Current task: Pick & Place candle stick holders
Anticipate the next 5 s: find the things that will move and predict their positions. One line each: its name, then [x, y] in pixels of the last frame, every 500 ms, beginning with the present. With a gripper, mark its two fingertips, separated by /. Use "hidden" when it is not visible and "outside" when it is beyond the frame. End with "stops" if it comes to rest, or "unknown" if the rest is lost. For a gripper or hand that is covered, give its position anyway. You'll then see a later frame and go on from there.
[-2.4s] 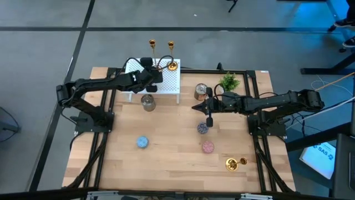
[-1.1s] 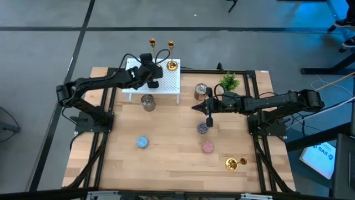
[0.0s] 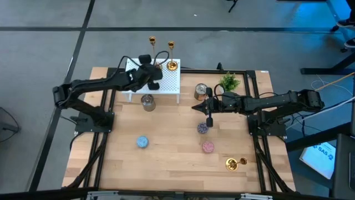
robot's left gripper: [157, 66]/[157, 66] [153, 83]/[153, 83] [153, 102]/[153, 102] [157, 110]/[157, 110] [159, 111]/[159, 111] stops
robot's right gripper: [192, 108]/[192, 108] [192, 108]/[192, 108] [203, 119]/[203, 114] [225, 148]/[221, 143] [240, 165]/[237, 161] [247, 152]/[246, 146] [252, 159]/[252, 152] [246, 167]/[245, 160] [245, 163]/[245, 156] [243, 166]/[244, 160] [238, 165]/[238, 158]

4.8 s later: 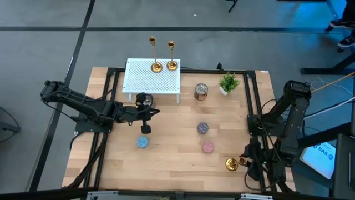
gold candlestick holder: [235, 164] [235, 163] [234, 163] [231, 162] [222, 153] [211, 140] [201, 132] [191, 127] [183, 123] stops
robot's left gripper: [160, 111]/[160, 111] [160, 111]/[160, 111] [160, 111]/[160, 111] [160, 110]/[160, 111] [162, 101]/[165, 110] [173, 105]/[174, 115] [183, 108]/[183, 118] [187, 110]/[187, 120] [188, 109]/[188, 118] [189, 108]/[189, 117] [190, 109]/[190, 116]
robot's right gripper: [239, 163]/[240, 157] [238, 165]/[238, 159] [237, 163]/[237, 161] [233, 159]/[233, 158] [225, 150]/[225, 149] [214, 139]/[214, 138] [199, 125]/[199, 124] [190, 123]/[190, 122] [185, 122]/[185, 121] stops

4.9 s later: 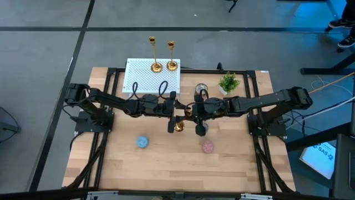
gold candlestick holder: [183, 121] [180, 119] [176, 115] [162, 100] [148, 85] [137, 71] [139, 59] [141, 58] stops
robot's left gripper: [191, 108]/[190, 116] [190, 111]/[190, 115] [182, 106]/[182, 110] [160, 95]/[161, 99] [140, 76]/[142, 80] [136, 57]/[139, 60] [137, 44]/[140, 46] [138, 41]/[141, 42] [139, 41]/[142, 43] [140, 42]/[144, 45] [137, 44]/[143, 49]
robot's right gripper: [184, 119]/[184, 118] [184, 119]/[184, 118] [182, 121]/[182, 115] [181, 121]/[181, 113] [181, 120]/[181, 113] [190, 113]/[189, 105] [196, 112]/[196, 105] [196, 110]/[196, 103] stops

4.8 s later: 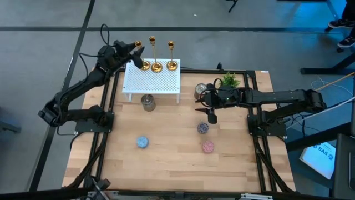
robot's left gripper: [138, 43]/[144, 47] [134, 46]/[141, 52] [133, 59]/[139, 66] [141, 74]/[145, 83] [144, 82]/[146, 91] [145, 84]/[147, 94] [145, 85]/[147, 95] [145, 85]/[148, 94] stops
robot's right gripper: [195, 109]/[195, 102] [196, 110]/[196, 103] [196, 110]/[196, 103] [195, 110]/[196, 102] [196, 110]/[196, 103] [201, 118]/[200, 111] [203, 115]/[203, 108] [210, 115]/[210, 109] [216, 113]/[216, 107] [219, 113]/[220, 106] [219, 113]/[220, 107]

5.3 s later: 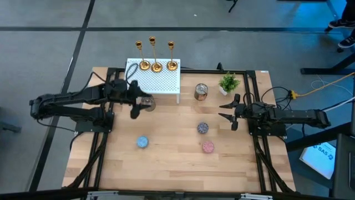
light blue round tin: [142, 142] [142, 142] [142, 142] [142, 142] [142, 142] [143, 143] hidden hidden [147, 117] [138, 89] [131, 74]
robot's left gripper: [151, 97]/[151, 106] [149, 123]/[146, 132] [146, 136]/[142, 147] [145, 135]/[141, 147] [144, 134]/[142, 146] [144, 135]/[142, 149] [145, 137]/[143, 150] [144, 137]/[142, 147] [149, 118]/[151, 128] [137, 83]/[144, 91] [125, 72]/[134, 78]

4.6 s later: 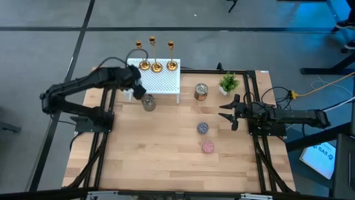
light blue round tin: [136, 82] [130, 72] [133, 72] stops
robot's left gripper: [133, 80]/[140, 87] [127, 71]/[135, 77] [132, 71]/[139, 77] [130, 70]/[139, 77] [122, 62]/[132, 69] [132, 79]/[141, 88] [142, 103]/[149, 114] [143, 105]/[152, 114] [143, 104]/[153, 111] [140, 98]/[151, 104] [142, 99]/[154, 104]

